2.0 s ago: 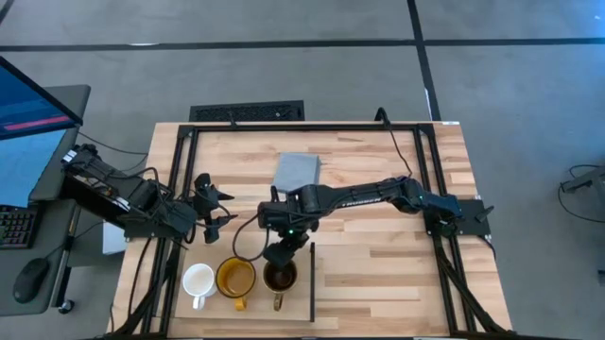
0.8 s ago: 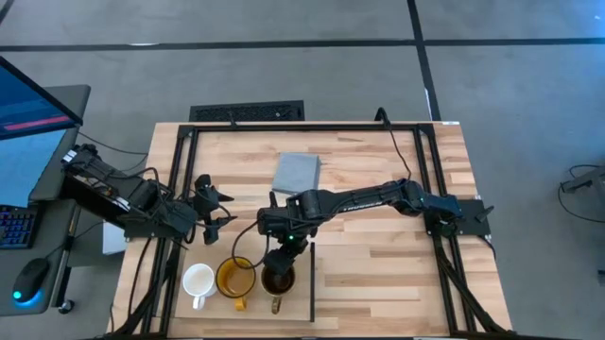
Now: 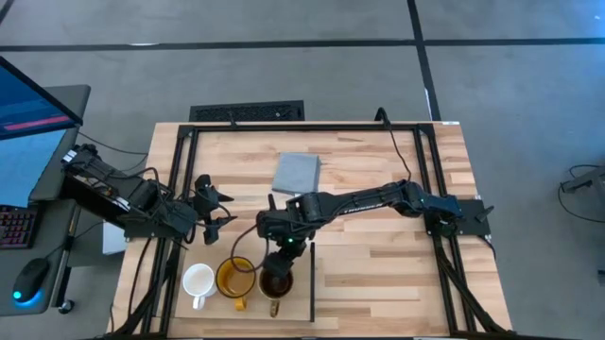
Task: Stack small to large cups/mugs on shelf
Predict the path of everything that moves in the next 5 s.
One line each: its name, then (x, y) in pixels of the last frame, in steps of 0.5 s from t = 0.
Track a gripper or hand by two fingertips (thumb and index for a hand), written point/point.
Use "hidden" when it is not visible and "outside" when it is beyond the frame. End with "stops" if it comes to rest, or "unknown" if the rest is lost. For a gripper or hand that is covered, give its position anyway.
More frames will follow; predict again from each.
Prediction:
robot's left gripper: (234, 200)/(237, 216) (234, 200)/(237, 216) (234, 200)/(237, 216) (234, 200)/(237, 216) (234, 202)/(237, 218) (234, 202)/(237, 218) (234, 192)/(239, 208) (234, 176)/(238, 194) (223, 163)/(230, 178) (234, 173)/(240, 188) (239, 168)/(245, 182)
robot's right gripper: (279, 274)/(287, 264) (278, 275)/(285, 265) (280, 274)/(287, 265) (283, 272)/(291, 263) (283, 272)/(291, 263) (283, 264)/(290, 255) (278, 190)/(283, 177) (336, 150)/(340, 133) (389, 145)/(393, 129) (399, 162)/(404, 147) (405, 163)/(410, 150)

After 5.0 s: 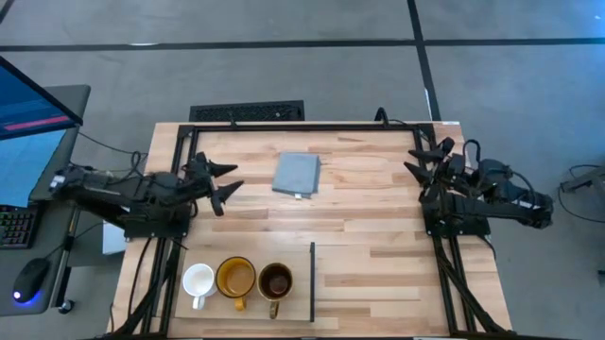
robot's left gripper: (239, 168)/(245, 182) (230, 157)/(236, 170) (232, 158)/(238, 169) (226, 157)/(233, 167) (224, 159)/(231, 169) stops
robot's right gripper: (405, 163)/(410, 150) (393, 163)/(398, 151) (390, 159)/(394, 149) (391, 156)/(395, 146) (393, 155)/(397, 145) (390, 158)/(394, 148) (390, 158)/(394, 148) (390, 159)/(393, 149) (384, 164)/(388, 154) stops

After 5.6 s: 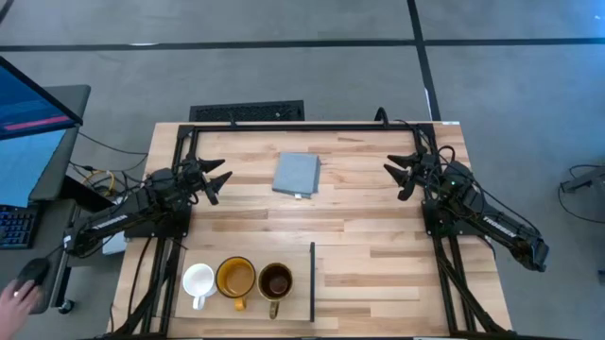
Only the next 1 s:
human hand: (2, 296)/(16, 280) (8, 288)/(26, 267) (7, 292)/(22, 271)

